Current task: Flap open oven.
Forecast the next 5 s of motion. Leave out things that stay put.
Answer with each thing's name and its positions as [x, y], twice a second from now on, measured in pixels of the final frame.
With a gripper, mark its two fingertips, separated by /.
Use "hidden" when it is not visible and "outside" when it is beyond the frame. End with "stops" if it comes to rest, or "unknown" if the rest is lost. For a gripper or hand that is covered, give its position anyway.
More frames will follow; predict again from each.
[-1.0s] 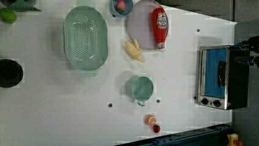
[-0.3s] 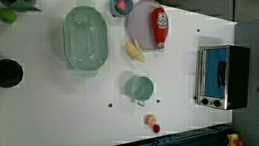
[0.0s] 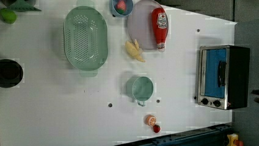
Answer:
blue oven door with black handle: [215, 73] [215, 73] [215, 73] [215, 73] [215, 73] [215, 73] [214, 73] [213, 73] [208, 73] [200, 73] [194, 72]
black robot gripper: [252, 92]/[254, 101] [232, 94]/[234, 96] [233, 86]/[232, 88] [234, 75]/[234, 77] [229, 77]/[229, 79] [222, 76]/[222, 78] [220, 75]/[220, 77] [217, 73]/[217, 75] [206, 72]/[206, 74] [194, 73]/[194, 75] [186, 75]/[186, 77]

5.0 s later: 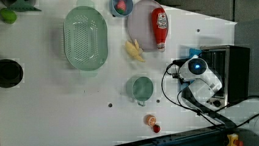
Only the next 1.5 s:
black robot gripper: [186, 75]/[186, 77] [184, 72]/[184, 74] [184, 62]/[186, 64] [206, 57]/[209, 59]

